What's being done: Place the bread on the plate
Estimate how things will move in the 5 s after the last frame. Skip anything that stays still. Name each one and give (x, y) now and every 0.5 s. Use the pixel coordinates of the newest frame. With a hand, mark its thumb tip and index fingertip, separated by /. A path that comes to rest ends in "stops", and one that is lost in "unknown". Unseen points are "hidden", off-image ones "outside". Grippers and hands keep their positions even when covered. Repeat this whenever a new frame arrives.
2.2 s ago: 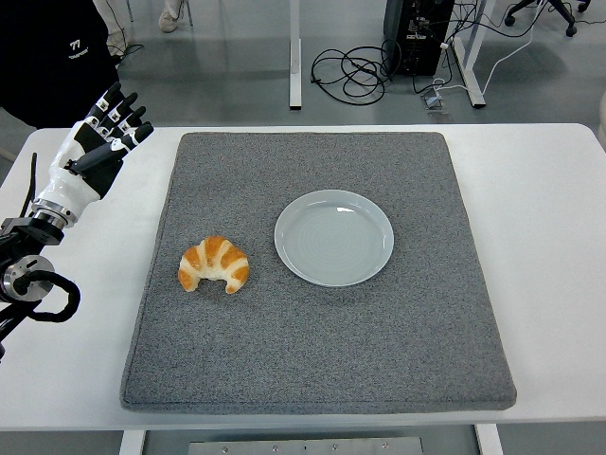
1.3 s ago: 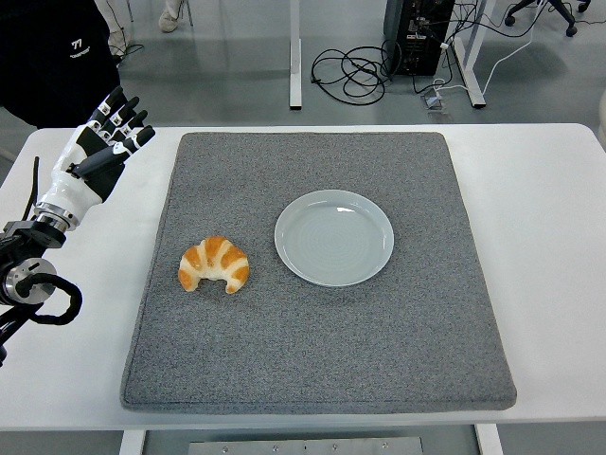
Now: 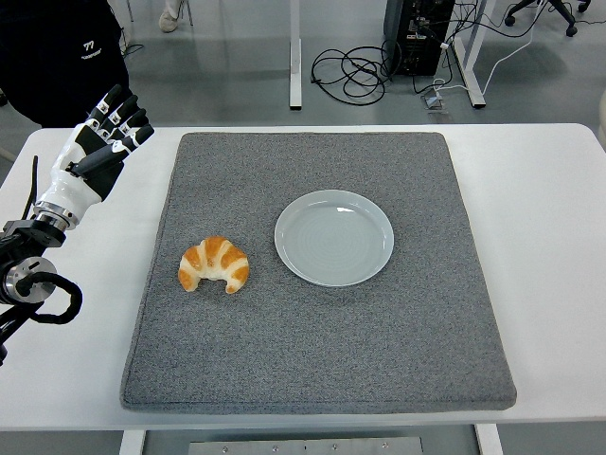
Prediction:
croissant: (214, 263) (214, 263) (214, 263) (214, 263) (214, 263) (214, 263) (214, 263) (214, 263) (211, 251) (209, 236) (201, 195)
black and white robot hand: (152, 128)/(145, 111) (164, 141)/(156, 123) (164, 166)/(158, 127) (160, 205)/(171, 138) (170, 249)/(202, 174) (196, 276)/(226, 205) (217, 282)/(239, 215) (226, 284)/(245, 232) (224, 270)/(243, 236) (221, 254)/(239, 223) (214, 214)/(230, 181)

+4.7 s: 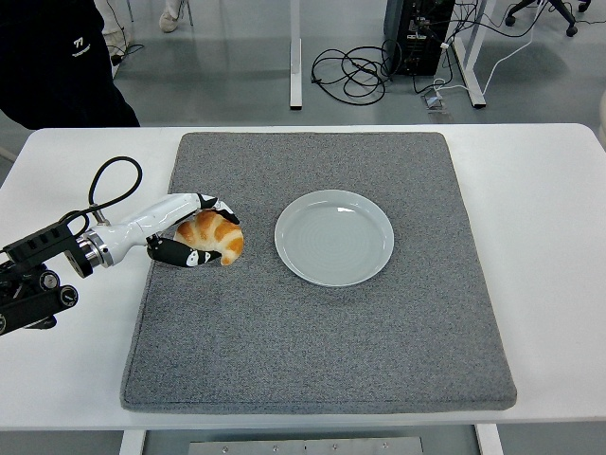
croissant: (208, 236) (196, 172) (259, 125) (296, 166) (318, 199) (315, 214) (312, 219) (311, 222) (325, 229) (330, 235) (329, 234)
black and white robot hand: (221, 254)/(239, 223) (210, 191)/(226, 158) (270, 145)/(291, 111) (306, 184)/(326, 155) (328, 215)/(347, 189) (325, 230)/(344, 202) (323, 234)/(340, 206) (324, 236)/(339, 203) (341, 246)/(353, 198) (357, 228)/(362, 179) (339, 152)/(320, 118)

